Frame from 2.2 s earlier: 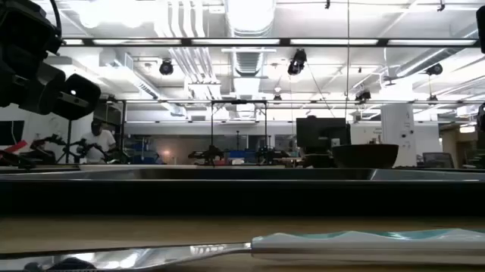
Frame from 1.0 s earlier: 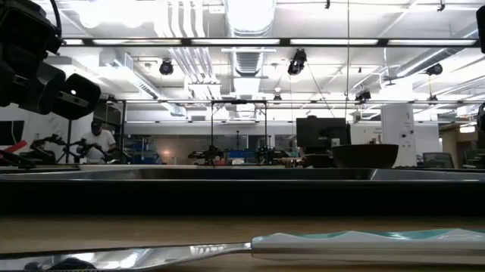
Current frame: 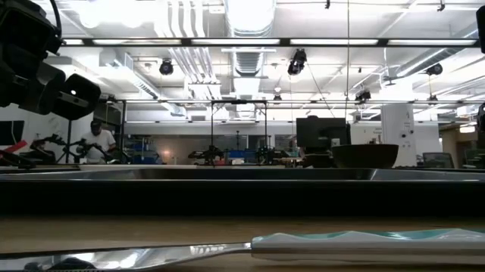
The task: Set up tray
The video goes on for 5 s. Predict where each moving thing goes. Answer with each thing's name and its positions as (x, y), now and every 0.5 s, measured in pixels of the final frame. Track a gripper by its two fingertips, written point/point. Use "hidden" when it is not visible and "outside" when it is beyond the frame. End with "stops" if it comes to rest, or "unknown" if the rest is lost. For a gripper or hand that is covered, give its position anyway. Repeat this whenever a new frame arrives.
robot's left gripper: (30, 76)/(7, 68) (30, 76)/(7, 68) (30, 76)/(7, 68) (30, 77)/(7, 68) (30, 77)/(7, 68) (34, 66)/(10, 59) (35, 64)/(11, 57) (64, 58)/(45, 55) (108, 38)/(97, 34) stops
robot's right gripper: outside outside outside outside outside outside outside (415, 41)/(413, 45) outside outside outside

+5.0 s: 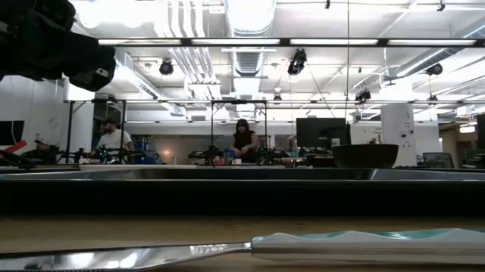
peach mug: hidden hidden hidden hidden hidden hidden hidden (380, 63) (264, 69) (183, 74) (179, 78)
robot's left gripper: (110, 41)/(100, 34) (110, 41)/(100, 34) (110, 38)/(99, 31) (112, 30)/(101, 23) (116, 13)/(106, 5) (116, 15)/(105, 6) (119, 3)/outside outside outside (151, 21)/(152, 19) (140, 51)/(141, 53)
robot's right gripper: outside outside outside outside outside outside outside (369, 55)/(369, 55) (268, 64)/(268, 64) (202, 64)/(202, 64) (197, 66)/(197, 67)

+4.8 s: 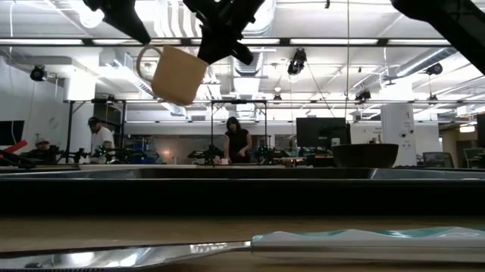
peach mug: (176, 74) (183, 84) (182, 82) (180, 80) (172, 73) (168, 69) (170, 63) (167, 89) (164, 115) (161, 141) (163, 149)
robot's left gripper: (147, 35)/(149, 35) (139, 49)/(139, 50) (131, 52)/(132, 56) (138, 53)/(142, 56) (146, 45)/(150, 46) (147, 45)/(148, 45) (148, 43)/(149, 43) (140, 78)/(141, 78) (133, 108)/(134, 108) (136, 128)/(137, 127) (139, 137)/(141, 137)
robot's right gripper: (197, 66)/(197, 66) (206, 75)/(206, 75) (203, 74)/(203, 74) (200, 72)/(200, 72) (192, 66)/(192, 66) (191, 63)/(191, 63) (206, 21)/(209, 29) outside outside outside outside

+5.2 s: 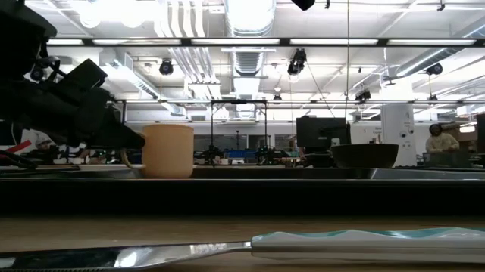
robot's left gripper: (139, 136)/(143, 135) (142, 117)/(145, 116) (122, 107)/(124, 108) (112, 65)/(111, 63) (88, 4)/(82, 2) (86, 50)/(81, 52) (93, 103)/(86, 102) (104, 135)/(97, 137) (104, 147)/(97, 148) (108, 149)/(99, 150) (113, 162)/(104, 165)

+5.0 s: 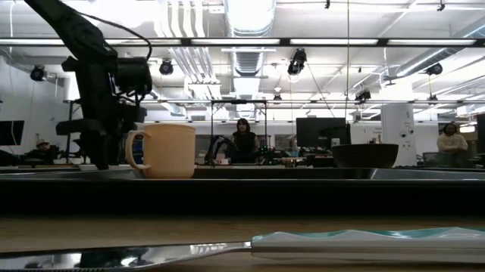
white plate: (127, 168) (127, 168) (124, 141) (130, 99) (155, 38) (193, 37) (211, 23) (208, 25) (210, 28) (240, 52) (278, 86)
robot's left gripper: (113, 162)/(104, 165) (102, 170)/(102, 170) (113, 114)/(113, 114) (107, 66)/(107, 66) (94, 2)/(94, 2) (123, 11)/(123, 11) outside outside outside outside outside
robot's right gripper: outside outside outside outside outside (283, 40)/(295, 56) (259, 50)/(270, 63) (259, 45)/(269, 55) (266, 73)/(276, 80) (280, 71)/(281, 71) (322, 66)/(322, 66)

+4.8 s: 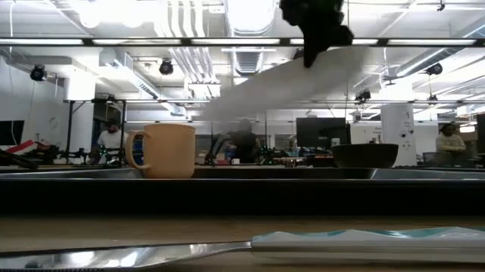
white plate: (282, 85) (273, 88) (279, 125) (262, 153) (262, 169) (264, 171) stops
robot's right gripper: (310, 65)/(310, 65) (314, 93)/(315, 93) (321, 126)/(321, 126) (306, 146)/(306, 146) (308, 168)/(308, 168) (303, 163)/(304, 163) (300, 162)/(304, 165) (326, 112)/(331, 115) (346, 123)/(355, 125) (343, 150)/(352, 150) (352, 141)/(353, 141)

